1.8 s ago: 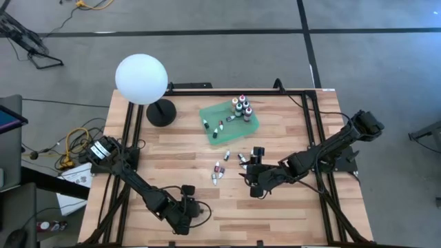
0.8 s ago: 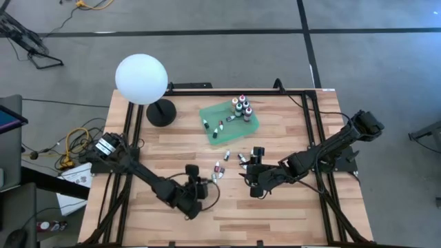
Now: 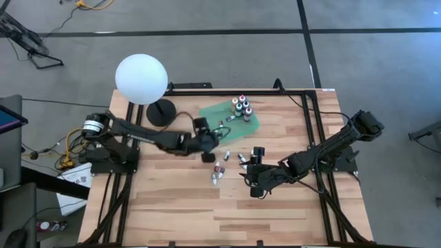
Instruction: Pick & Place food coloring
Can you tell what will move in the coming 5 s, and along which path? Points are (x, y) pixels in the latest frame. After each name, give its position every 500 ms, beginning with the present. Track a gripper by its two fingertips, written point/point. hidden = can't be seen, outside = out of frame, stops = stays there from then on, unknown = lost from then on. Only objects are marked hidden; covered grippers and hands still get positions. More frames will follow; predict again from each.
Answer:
robot's left gripper: (216, 134)/(216, 137) (215, 124)/(216, 127) (214, 121)/(216, 127) (217, 129)/(218, 135) (217, 140)/(217, 147) (213, 167)/(212, 174) (209, 181)/(208, 188) stops
robot's right gripper: (240, 173)/(240, 165) (240, 172)/(241, 164) (240, 172)/(241, 164) (247, 171)/(249, 163) (252, 180)/(253, 172) (254, 177)/(256, 169) (254, 172)/(256, 166) (252, 172)/(254, 165) (251, 172)/(253, 168) (251, 173)/(252, 170) (241, 163)/(241, 160)

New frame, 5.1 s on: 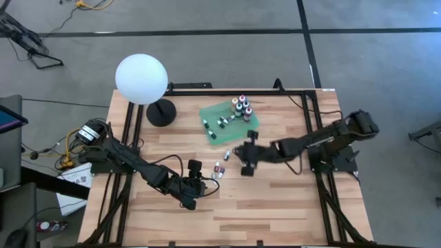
robot's left gripper: (208, 179)/(207, 186) (207, 179)/(206, 186) (208, 178)/(207, 185) (212, 178)/(210, 185) (215, 175)/(212, 181) (214, 174)/(212, 180) (213, 176)/(211, 180) (213, 177)/(211, 180) (216, 171)/(215, 175) (219, 150)/(218, 153) (215, 129)/(215, 132)
robot's right gripper: (235, 153)/(235, 150) (223, 131)/(224, 128) (222, 130)/(223, 125) (228, 142)/(229, 135) (245, 162)/(246, 154) (251, 171)/(252, 164) (252, 173)/(253, 166) (252, 169)/(254, 162) stops

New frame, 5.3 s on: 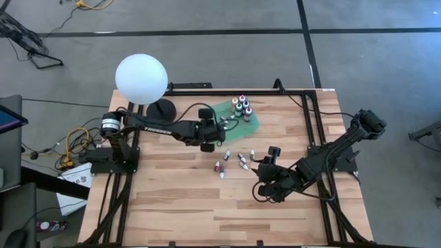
robot's left gripper: (213, 124)/(213, 128) (211, 124)/(211, 132) (205, 146)/(205, 154) (193, 164)/(193, 172) stops
robot's right gripper: (252, 168)/(254, 161) (251, 166)/(252, 159) (250, 162)/(252, 156) (249, 160)/(251, 154) (252, 153)/(256, 149) (251, 152)/(256, 149) (251, 153)/(257, 148) (248, 155)/(255, 150) (249, 158)/(255, 151) (254, 161)/(258, 154) (256, 163)/(259, 157)

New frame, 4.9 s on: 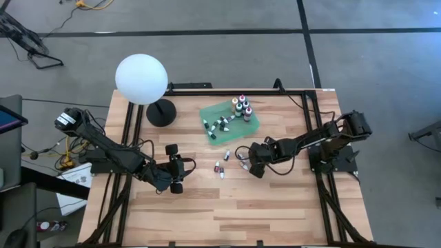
robot's left gripper: (192, 161)/(193, 169) (192, 162)/(193, 170) (192, 162)/(193, 170) (192, 162)/(193, 170) (192, 162)/(193, 170) (192, 162)/(193, 170) (192, 162)/(192, 170) (192, 162)/(192, 170) (193, 163)/(194, 171) (206, 171)/(206, 179) (215, 161)/(216, 168)
robot's right gripper: (256, 163)/(259, 157) (256, 162)/(257, 158) (256, 161)/(257, 158) (253, 163)/(253, 160) (241, 157)/(241, 153) (226, 127)/(227, 124) (222, 125)/(223, 121) (222, 124)/(224, 117) (226, 137)/(227, 128) (240, 153)/(242, 145) (249, 157)/(251, 151)

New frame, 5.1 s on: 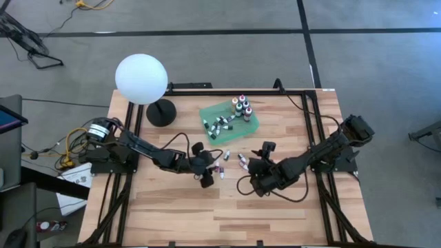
red food coloring bottle: (217, 167) (217, 167) (217, 167) (217, 167) (217, 167) (215, 167) (214, 167) (214, 167) (214, 167) (214, 146) (216, 137)
robot's left gripper: (216, 161)/(218, 167) (216, 160)/(219, 166) (217, 161)/(219, 167) (217, 160)/(219, 167) (217, 161)/(219, 168) (214, 165)/(216, 171) (214, 163)/(215, 169) (214, 165)/(215, 168) (215, 165)/(215, 168) (214, 148)/(215, 151) (214, 124)/(215, 127)

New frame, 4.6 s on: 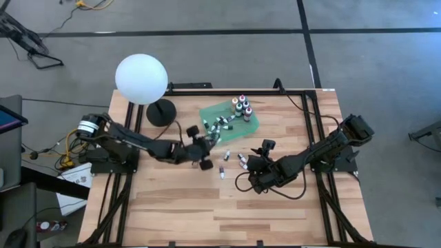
red food coloring bottle: (214, 141) (217, 136) (219, 131) (222, 132) stops
robot's left gripper: (214, 141)/(215, 144) (213, 123)/(214, 126) (212, 121)/(216, 127) (211, 149)/(212, 156) (210, 167)/(210, 174) (209, 167)/(209, 174) (208, 166)/(208, 173) stops
robot's right gripper: (249, 155)/(251, 149) (249, 155)/(251, 149) (248, 155)/(250, 149) (244, 164)/(246, 158) (239, 168)/(241, 162) (243, 165)/(245, 159) (240, 167)/(243, 161) (240, 167)/(243, 162) (242, 170)/(244, 163) (243, 169)/(244, 165) (239, 172)/(240, 170)

